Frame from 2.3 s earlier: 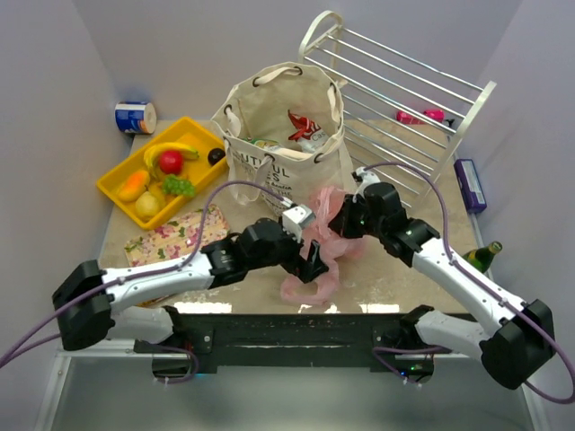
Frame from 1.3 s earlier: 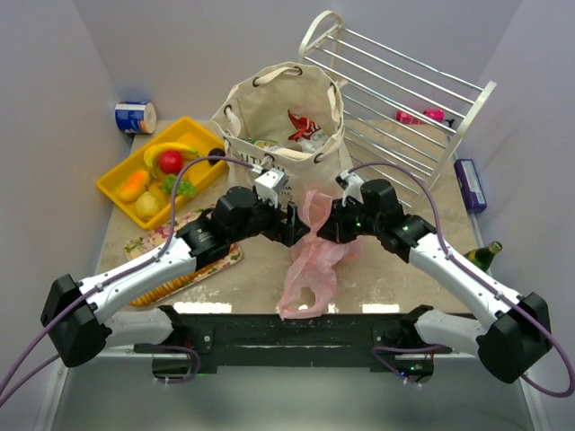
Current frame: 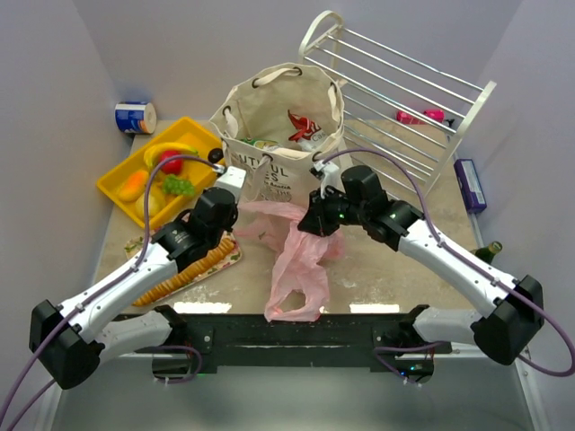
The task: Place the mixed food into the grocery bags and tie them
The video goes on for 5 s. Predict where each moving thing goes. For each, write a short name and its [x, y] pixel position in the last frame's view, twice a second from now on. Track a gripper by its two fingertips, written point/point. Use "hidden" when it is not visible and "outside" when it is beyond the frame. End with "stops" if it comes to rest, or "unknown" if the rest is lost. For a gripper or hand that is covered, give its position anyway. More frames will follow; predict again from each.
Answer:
pink plastic bag: [296, 254] [289, 260] [286, 257] [291, 256] [290, 254] [283, 234] [299, 234] [302, 240] [312, 243] [309, 244] [305, 234]
robot's left gripper: [221, 206]/[221, 206] [247, 201]/[247, 201] [260, 202]/[260, 202] [262, 201]/[262, 201] [262, 200]/[262, 200] [234, 198]/[234, 198] [210, 210]/[210, 210] [252, 224]/[252, 224] [264, 213]/[264, 213] [265, 214]/[265, 214] [264, 204]/[264, 204]
robot's right gripper: [300, 226]/[301, 226] [313, 210]/[335, 199] [270, 308]/[284, 289] [234, 352]/[253, 328] [245, 336]/[254, 325] [290, 241]/[290, 241] [375, 221]/[376, 221] [347, 224]/[372, 222] [346, 206]/[361, 202] [295, 238]/[306, 234] [284, 238]/[307, 233]

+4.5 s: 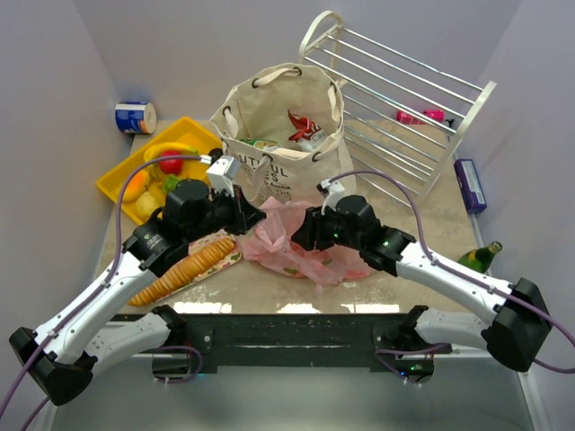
pink plastic bag: [309, 244] [305, 234] [310, 230] [337, 234] [358, 248] [365, 259] [358, 253] [345, 256] [314, 259] [304, 255] [311, 253]
robot's left gripper: [265, 213]/[265, 213] [261, 200]/[261, 200] [232, 177]/[232, 177] [253, 217]/[253, 217] [265, 236]/[265, 236] [272, 232]/[272, 232] [264, 212]/[264, 212] [253, 206]/[253, 206] [245, 183]/[255, 188] [226, 167]/[255, 188] [170, 172]/[197, 166]
robot's right gripper: [292, 237]/[303, 234] [285, 239]/[310, 234] [307, 245]/[337, 242] [305, 232]/[334, 227] [308, 229]/[335, 230] [360, 233]/[384, 249] [333, 219]/[366, 211] [321, 236]/[342, 219] [306, 230]/[306, 230] [318, 216]/[318, 216] [320, 215]/[321, 215]

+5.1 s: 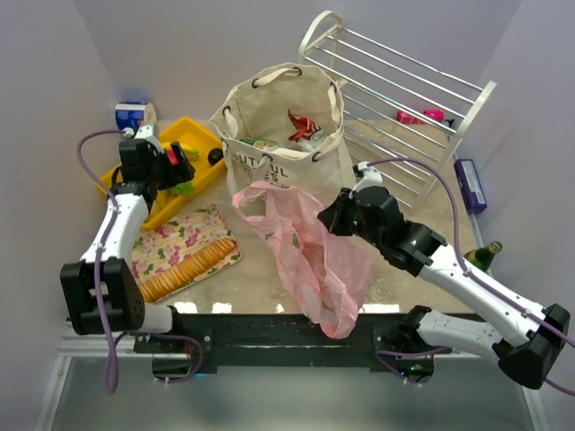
green grapes: [179, 186] [178, 185] [178, 183] [178, 177] [176, 159] [245, 132] [302, 197] [288, 221] [290, 243] [297, 266] [303, 278]
robot's left gripper: [167, 177]/[193, 169] [167, 192]/[190, 182] [174, 185]/[188, 179] [179, 181]/[179, 181] [173, 161]/[173, 161] [234, 129]/[234, 129] [298, 196]/[298, 196] [282, 216]/[282, 216] [288, 225]/[288, 225] [290, 214]/[307, 228] [250, 174]/[276, 189]
robot's right gripper: [320, 215]/[320, 215] [317, 214]/[318, 214] [314, 213]/[314, 213] [311, 214]/[311, 214] [311, 213]/[312, 213] [313, 209]/[313, 209] [314, 206]/[314, 206] stops

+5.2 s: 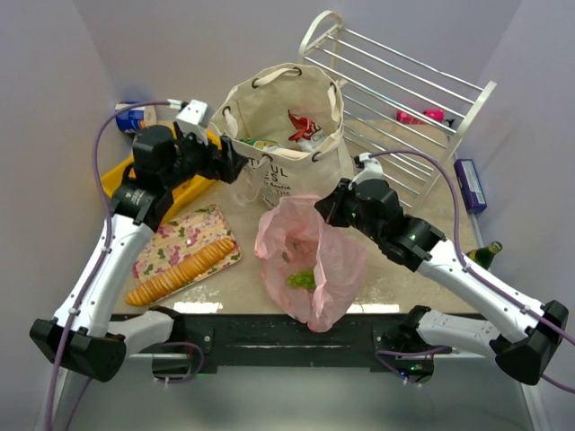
red apple: hidden [178, 164] [178, 164] [178, 164] hidden [242, 189] [296, 215] [306, 232] [307, 241] [316, 248] [320, 251]
robot's left gripper: [217, 147]/[246, 158] [167, 163]/[197, 161] [162, 162]/[190, 162] [171, 167]/[190, 167] [170, 159]/[192, 159] [219, 185]/[241, 195] [293, 207]/[309, 227] [287, 230]/[305, 246] [290, 226]/[315, 248] [258, 231]/[287, 249] [267, 252]/[291, 269]
robot's right gripper: [317, 204]/[318, 204] [316, 208]/[317, 208] [308, 212]/[308, 212] [306, 210]/[306, 210] [314, 206]/[314, 206] [320, 206]/[321, 206] [325, 205]/[325, 205] stops

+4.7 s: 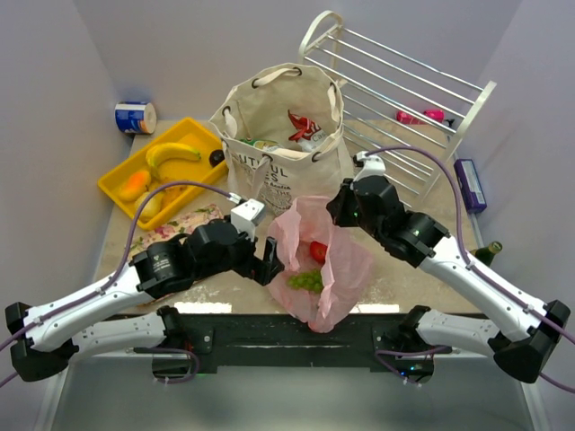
pink plastic bag: [319, 260] [319, 260] [319, 260] [316, 264] [312, 263] [312, 263] [309, 263] [306, 263] [304, 261] [306, 258] [315, 236]
green grapes: [307, 281] [306, 280] [306, 280] [305, 280] [304, 281] [304, 281] [304, 281] [304, 281] [304, 281] [305, 279] [314, 266]
robot's left gripper: [256, 249]/[283, 265] [271, 250]/[296, 267] [287, 257]/[292, 260] [286, 239]/[286, 239] [286, 225]/[286, 225] [285, 217]/[285, 217] [286, 212]/[286, 212] [281, 208]/[281, 208] [277, 203]/[277, 203] [274, 203]/[274, 203] [260, 175]/[260, 175]
robot's right gripper: [329, 205]/[329, 205] [328, 202]/[329, 202] [328, 202]/[329, 202] [328, 231]/[353, 224] [338, 314]/[346, 303] [340, 324]/[346, 311] [332, 320]/[337, 306] [312, 342]/[317, 322] [297, 357]/[307, 334] [307, 323]/[310, 320] [371, 235]/[371, 235]

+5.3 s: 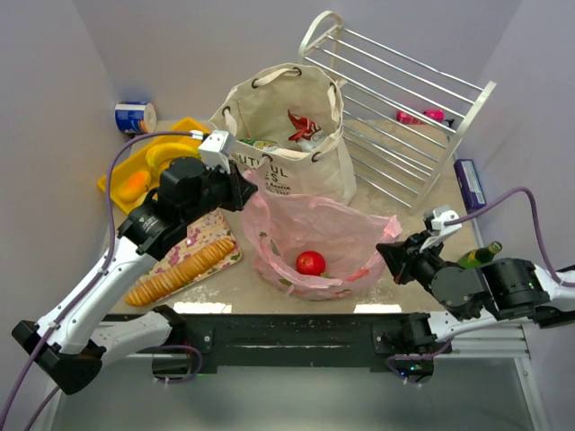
red apple: [311, 264] [311, 264] [311, 264] [311, 264] [311, 264] [311, 264] [311, 264] [317, 261] stops
yellow pear: [147, 205] hidden hidden [147, 205] [147, 203] hidden [273, 176] [280, 222] [285, 260] stops
robot's left gripper: [255, 185]/[256, 185] [221, 132]/[254, 145] [136, 180]/[166, 169] [131, 207]/[159, 198] [134, 209]/[158, 203] [139, 197]/[160, 193] [238, 159]/[260, 171] [294, 205]/[312, 225] [278, 179]/[301, 205] [156, 163]/[185, 158] [145, 164]/[170, 158]
robot's right gripper: [376, 244]/[377, 243] [372, 245]/[372, 245] [373, 244]/[373, 244] [372, 244]/[373, 244] [367, 246]/[367, 246] [366, 246]/[366, 246] [362, 247]/[363, 247] stops

